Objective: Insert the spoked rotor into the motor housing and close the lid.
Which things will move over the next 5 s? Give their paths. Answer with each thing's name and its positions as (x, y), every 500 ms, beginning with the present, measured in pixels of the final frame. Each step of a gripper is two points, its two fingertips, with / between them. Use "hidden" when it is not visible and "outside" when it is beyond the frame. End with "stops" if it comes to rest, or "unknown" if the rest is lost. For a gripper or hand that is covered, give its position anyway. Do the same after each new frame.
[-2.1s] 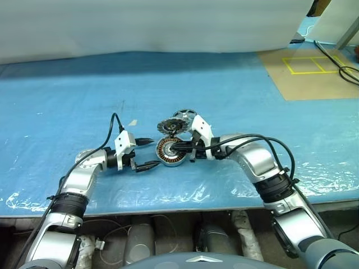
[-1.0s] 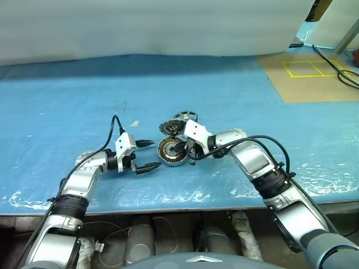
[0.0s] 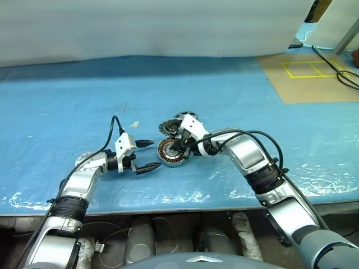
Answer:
left gripper: (155, 142)/(162, 164) (156, 141)/(163, 163) (156, 140)/(163, 162) (156, 141)/(163, 162) (156, 142)/(163, 163) (155, 142)/(161, 163) (148, 141)/(156, 162) (148, 132)/(158, 152) (147, 136)/(157, 157) stops
right gripper: (171, 146)/(172, 148) (171, 147)/(171, 149) (165, 147)/(165, 150) (165, 141)/(165, 143) (165, 134)/(165, 136) (177, 138)/(177, 140) (195, 131)/(195, 133) (186, 109)/(186, 111) (183, 115)/(185, 119) (181, 113)/(185, 123) (184, 116)/(187, 127)

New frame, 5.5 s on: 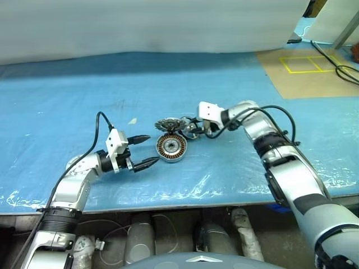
spoked rotor: (188, 128) (207, 134) (187, 136) (182, 139) (179, 141) (177, 142) (174, 142) (174, 142) (172, 143) stops
left gripper: (151, 137)/(160, 157) (153, 136)/(162, 157) (157, 133)/(165, 154) (158, 135)/(165, 157) (158, 138)/(165, 160) (158, 140)/(165, 163) (159, 139)/(167, 162) (159, 139)/(167, 162) (159, 139)/(167, 162) (150, 139)/(158, 162) (141, 140)/(149, 162)
right gripper: (187, 119)/(190, 131) (210, 128)/(207, 136) (189, 131)/(187, 137) (183, 135)/(182, 141) (181, 135)/(179, 142) (178, 135)/(177, 144) (176, 136)/(175, 145) (176, 136)/(175, 145) (181, 131)/(174, 152) (178, 130)/(172, 151) (175, 129)/(170, 149)

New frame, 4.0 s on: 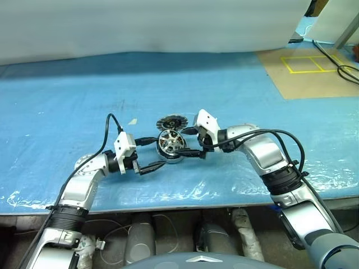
left gripper: (159, 139)/(167, 162) (150, 139)/(158, 162) (141, 140)/(149, 162) (137, 138)/(146, 160) (142, 140)/(150, 161) (142, 140)/(151, 161) (145, 136)/(154, 156) (145, 131)/(155, 151) (141, 120)/(153, 137) (157, 103)/(162, 109) (187, 107)/(188, 110)
right gripper: (181, 131)/(174, 152) (178, 130)/(172, 151) (175, 129)/(170, 149) (171, 131)/(165, 151) (174, 134)/(168, 153) (172, 138)/(169, 151) (177, 136)/(176, 140) (166, 140)/(165, 142) (169, 146)/(169, 148) (197, 134)/(197, 137) (210, 143)/(209, 145)

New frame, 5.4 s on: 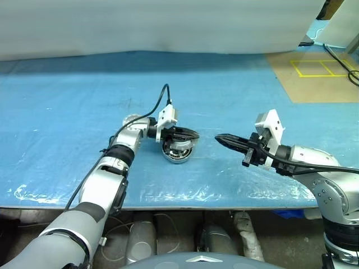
round grey motor lid: (181, 138) (180, 146) (178, 144) (177, 144) (175, 145) (174, 145) (172, 145) (168, 143) (166, 142) (170, 144) (169, 144)
motor housing with copper coils: (177, 149) (177, 149) (175, 149) (174, 149) (173, 149) (172, 149) (169, 149) (166, 146) (164, 145) (167, 147) (168, 147)
left gripper: (198, 134)/(199, 137) (194, 153)/(194, 156) (193, 136)/(194, 139) (167, 140)/(167, 143) (148, 158)/(149, 160) (148, 159)/(149, 161) (148, 160)/(149, 162) (149, 161)/(150, 163) (148, 159)/(149, 161) (134, 156)/(135, 159) (132, 154)/(134, 156)
right gripper: (215, 136)/(215, 138) (214, 135)/(213, 137) (209, 135)/(208, 137) (191, 133)/(187, 143) (174, 133)/(168, 152) (172, 132)/(167, 154) (170, 134)/(165, 152) (166, 133)/(162, 150) (164, 131)/(159, 147) (169, 133)/(166, 151) (169, 133)/(165, 150)

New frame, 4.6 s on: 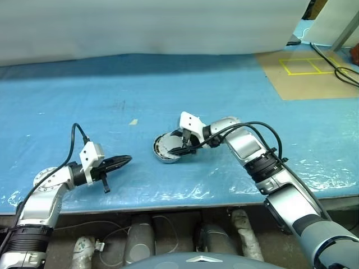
round grey motor lid: (171, 145) (169, 144) (168, 143) (168, 142) (171, 143) (173, 143) (172, 143) (173, 144) (174, 145) (176, 146) (178, 146)
motor housing with copper coils: (168, 148) (168, 147) (168, 146) (168, 145) (171, 145) (174, 145) (173, 148) (173, 148) (174, 148) (176, 149) (178, 149)
left gripper: (131, 156)/(132, 159) (133, 153)/(134, 156) (135, 150)/(136, 153) (139, 147)/(140, 150) (140, 147)/(141, 149) (144, 146)/(145, 149) (147, 146)/(148, 148) (148, 146)/(149, 148) (148, 147)/(149, 149) stops
right gripper: (170, 134)/(168, 152) (168, 133)/(164, 149) (167, 132)/(161, 146) (166, 131)/(160, 146) (169, 132)/(164, 148) (173, 132)/(166, 146) (172, 133)/(164, 146) (172, 134)/(165, 149) (173, 135)/(167, 150) (175, 135)/(169, 151) (177, 136)/(171, 151)

